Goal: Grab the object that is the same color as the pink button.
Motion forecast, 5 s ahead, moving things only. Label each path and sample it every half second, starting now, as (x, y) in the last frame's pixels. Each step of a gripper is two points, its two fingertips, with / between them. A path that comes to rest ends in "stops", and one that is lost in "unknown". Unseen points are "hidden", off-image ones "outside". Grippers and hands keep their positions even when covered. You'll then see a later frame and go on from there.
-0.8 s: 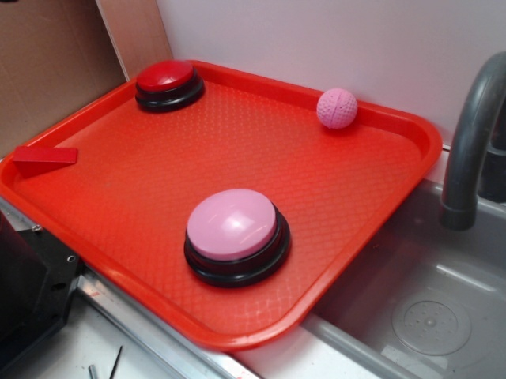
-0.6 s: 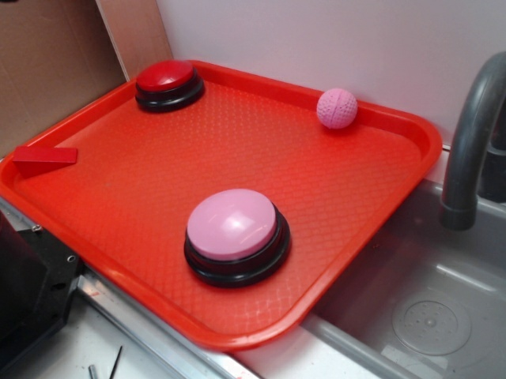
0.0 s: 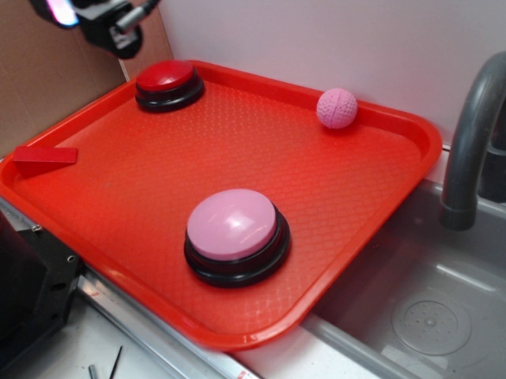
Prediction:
pink dimpled ball: (337, 109) (337, 109) (337, 109) (337, 109) (337, 109) (337, 109) (337, 109) (321, 99) (264, 72) (147, 36) (78, 54)
robot's right gripper: (89, 31)/(133, 53) (161, 38)/(212, 57) (187, 54)/(236, 75) (272, 79)/(315, 99) (301, 104)/(347, 122) (323, 115)/(369, 135) (332, 123)/(370, 141) (340, 125)/(365, 137) (278, 70)/(300, 79) (157, 57)/(179, 65) (69, 61)/(92, 66)

